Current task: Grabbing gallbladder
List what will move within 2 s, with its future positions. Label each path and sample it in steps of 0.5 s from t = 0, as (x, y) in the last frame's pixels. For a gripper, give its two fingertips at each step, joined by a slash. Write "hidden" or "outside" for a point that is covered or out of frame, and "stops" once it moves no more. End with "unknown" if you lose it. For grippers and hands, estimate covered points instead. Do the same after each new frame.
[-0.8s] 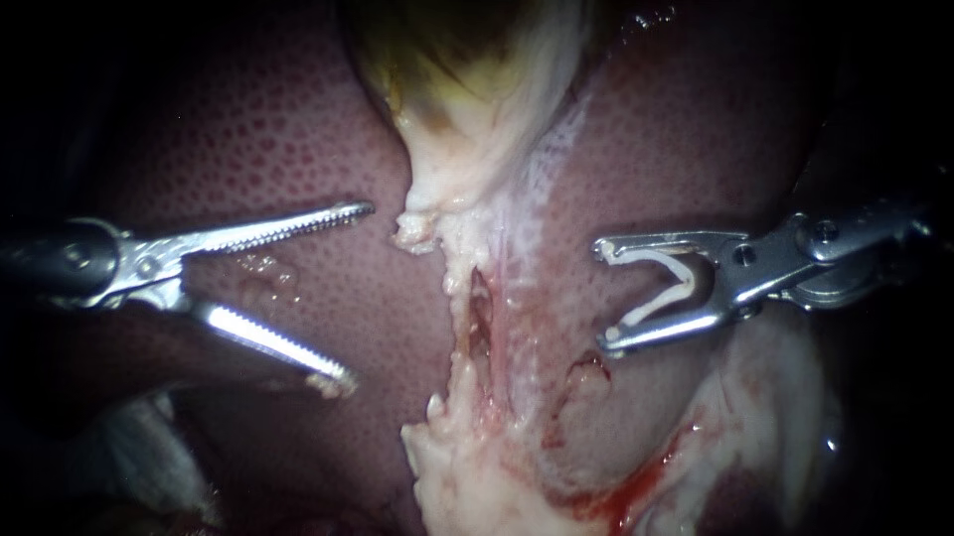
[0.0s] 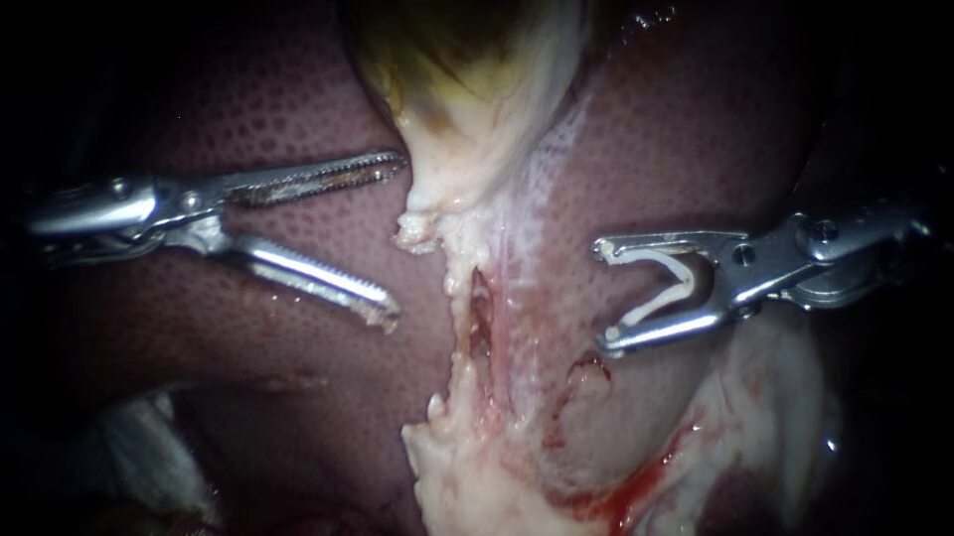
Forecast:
yellow-green gallbladder: (467, 92) (466, 91) (465, 89) (456, 87) (446, 84)
left gripper: (405, 161)/(396, 320) (418, 178)/(416, 267) (431, 195)/(435, 214) (396, 187)/(401, 206) (362, 179)/(366, 198)

